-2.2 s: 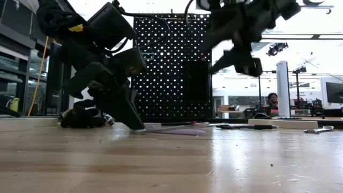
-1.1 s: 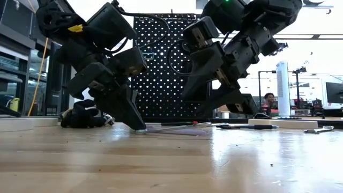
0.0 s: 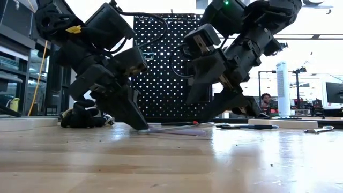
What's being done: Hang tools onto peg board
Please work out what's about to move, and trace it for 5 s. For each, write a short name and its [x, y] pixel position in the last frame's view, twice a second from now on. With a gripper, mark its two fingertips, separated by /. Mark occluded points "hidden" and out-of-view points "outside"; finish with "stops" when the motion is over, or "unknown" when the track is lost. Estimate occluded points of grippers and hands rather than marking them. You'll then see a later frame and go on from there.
silver wrench: [177, 128] [182, 128] [186, 129] [190, 131] [192, 130] [190, 131] [188, 138] [188, 138] [188, 138] [191, 136] [199, 130]
robot's left gripper: [144, 125]/[144, 125] [151, 119]/[151, 119] [156, 121]/[156, 121] [164, 115]/[164, 115] [165, 108]/[165, 108] [148, 70]/[148, 70] [143, 87]/[143, 87] [155, 101]/[155, 101] [146, 109]/[146, 109] [145, 113]/[145, 113] [147, 133]/[147, 133]
robot's right gripper: [190, 104]/[202, 119] [193, 120]/[206, 135] [193, 122]/[202, 134] [203, 132]/[203, 132] [205, 132]/[205, 132] [200, 110]/[200, 110] [198, 101]/[198, 101] [220, 76]/[220, 76] stops

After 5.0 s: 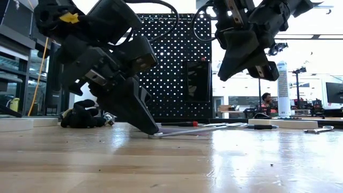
silver wrench: [199, 130] [200, 130] [201, 130] [202, 130] [202, 131] [202, 105] [194, 40] hidden [136, 12] [136, 17] [136, 26]
robot's left gripper: [147, 133]/[147, 133] [148, 134]/[148, 134] [150, 134]/[150, 134] [154, 132]/[154, 132] [156, 131]/[156, 131] [142, 81]/[142, 81] outside outside stops
robot's right gripper: [221, 77]/[222, 78] [209, 90]/[229, 118] [211, 113]/[231, 141] [200, 134]/[223, 161] [207, 155]/[209, 157] [232, 115]/[232, 115] [189, 39]/[189, 39] outside [131, 6]/[131, 6] [138, 21]/[138, 21] [141, 25]/[142, 28]

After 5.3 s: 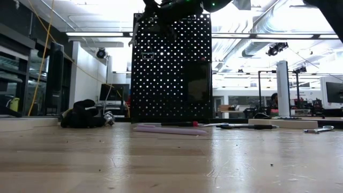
silver wrench: [319, 130] [319, 130] [319, 130] [319, 130] [319, 130] [321, 130] [326, 130] [326, 130] [328, 127] [244, 128] [200, 129]
robot's left gripper: outside outside [126, 24]/[126, 24] [136, 15]/[136, 14] [150, 4]/[150, 4] [151, 1]/[151, 1] [151, 2]/[151, 2] [151, 2]/[151, 2] [149, 0]/[149, 0] [134, 32]/[134, 32] [163, 84]/[163, 82]
robot's right gripper: [138, 22]/[145, 31] [146, 11]/[153, 22] [192, 28]/[196, 37] [313, 106]/[313, 106] [319, 118]/[319, 118] [330, 127]/[330, 127] [328, 120]/[328, 120] [336, 124]/[336, 124] outside [271, 139]/[271, 139] [231, 147]/[231, 147]

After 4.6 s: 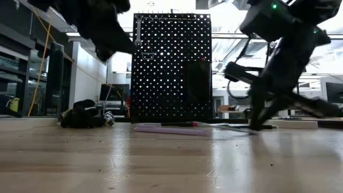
silver wrench: [228, 128] [193, 130] [192, 127] [190, 125] [189, 123] hidden hidden hidden [141, 12] [139, 20] [139, 20]
lilac pen: [170, 131] [170, 131] [168, 131] [165, 132] [162, 132] [158, 133] [153, 134] stops
robot's left gripper: [138, 43]/[138, 43] [171, 90]/[171, 86] [169, 114]/[175, 102] [163, 128]/[173, 105] [181, 113]/[185, 105] [162, 89]/[162, 89] [163, 5]/[163, 4] outside [144, 4]/[144, 4] [144, 9]/[144, 9] [145, 13]/[145, 13]
robot's right gripper: [258, 142]/[258, 142] [231, 147]/[231, 147] [229, 146]/[229, 146] [223, 143]/[223, 143] [219, 140]/[219, 140] [228, 111]/[229, 111] [246, 87]/[246, 87] [236, 74]/[236, 74] stops

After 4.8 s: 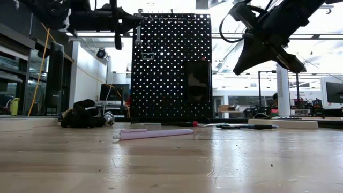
silver wrench: [139, 21] [139, 19] [139, 20] [144, 16] [143, 17] [142, 19] [141, 21] [140, 24] [140, 28] stops
robot's left gripper: [145, 16]/[145, 16] [145, 12]/[145, 12] [145, 13]/[145, 13] [154, 6]/[154, 6] [150, 12]/[150, 12] [145, 9]/[145, 9] [147, 17]/[147, 17] [145, 19]/[145, 19] [144, 27]/[144, 25] [141, 27]/[143, 17] [132, 38]/[136, 26]

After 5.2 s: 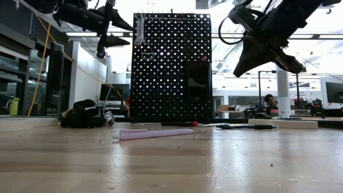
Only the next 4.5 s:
silver wrench: [213, 125] [213, 125] [213, 125] [213, 125] [213, 125] [212, 127] [210, 129] [206, 131] [209, 132] [213, 133]
lilac pen: [153, 134] [153, 134] [153, 134] [153, 134] [153, 134] [153, 134] [153, 134] [143, 135] [139, 135] [137, 136]
red and black screwdriver: [176, 124] [176, 124] [176, 124] [176, 124] [176, 124] [171, 124] [164, 124] [155, 125] [152, 125] [151, 125]
robot's left gripper: [131, 38]/[136, 25] [111, 59]/[113, 45] [106, 82]/[105, 68] [112, 82]/[115, 64] [116, 75]/[123, 53] [114, 74]/[121, 52] [119, 75]/[127, 56] [152, 94]/[161, 81] [176, 116]/[188, 112] [186, 122]/[194, 120]
robot's right gripper: [235, 75]/[235, 75] [235, 75]/[235, 75] [250, 90]/[250, 90] [246, 103]/[254, 105] [225, 115]/[225, 115] [223, 126]/[223, 126] [228, 133]/[228, 133] [224, 129]/[224, 129] [228, 129]/[228, 129] [228, 128]/[228, 128]

